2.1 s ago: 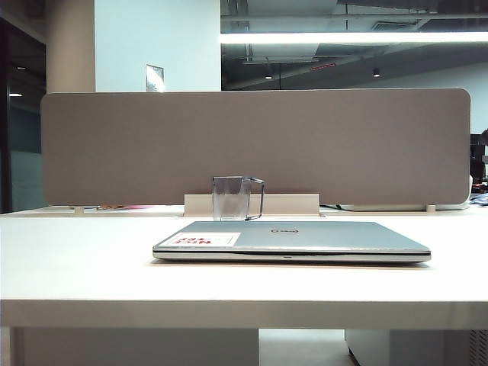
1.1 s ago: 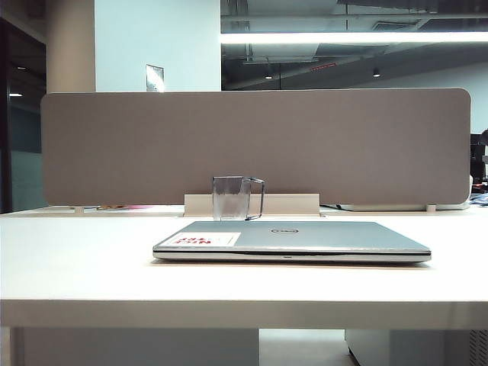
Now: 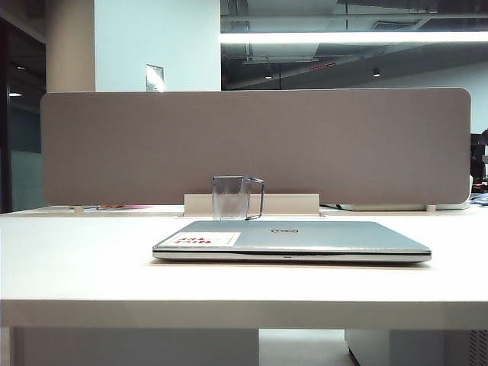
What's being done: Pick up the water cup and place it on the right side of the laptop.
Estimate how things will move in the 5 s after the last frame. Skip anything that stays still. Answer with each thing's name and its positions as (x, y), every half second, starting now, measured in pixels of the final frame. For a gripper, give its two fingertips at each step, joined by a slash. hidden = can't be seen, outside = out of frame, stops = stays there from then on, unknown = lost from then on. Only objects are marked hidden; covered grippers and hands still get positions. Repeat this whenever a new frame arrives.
robot's right gripper: outside outside (464, 48)/(465, 48) (388, 93)/(388, 93) (349, 127)/(349, 127) (310, 142)/(315, 143) (275, 162)/(289, 165) (259, 179)/(273, 181) (255, 190)/(268, 191) (256, 184)/(270, 185) (254, 191)/(268, 192)

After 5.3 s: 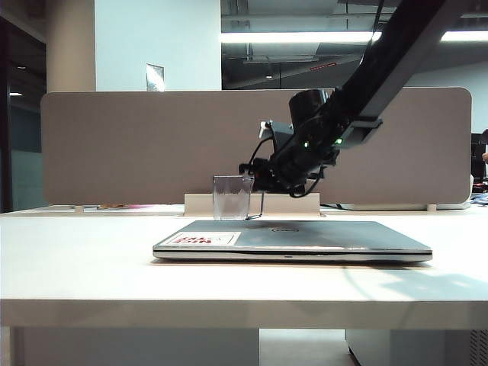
clear cup with handle: (235, 198) (236, 198) (237, 198) (239, 198) (245, 182) (264, 157) (312, 127) (367, 111) (415, 126) (457, 160) (464, 182)
robot's right gripper: (255, 190)/(268, 191) (258, 206)/(271, 207) (261, 198)/(267, 198) (265, 206)/(267, 206) (275, 203)/(276, 203) (286, 154)/(288, 154) (332, 127)/(333, 127) (400, 110)/(401, 110) (458, 136)/(460, 136) outside outside

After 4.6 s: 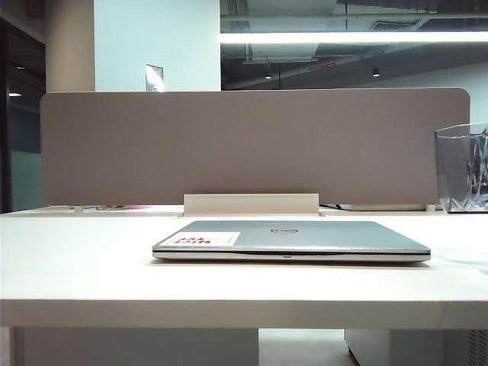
clear cup with handle: (467, 169) (463, 186) (460, 205) (457, 211) (457, 214) stops

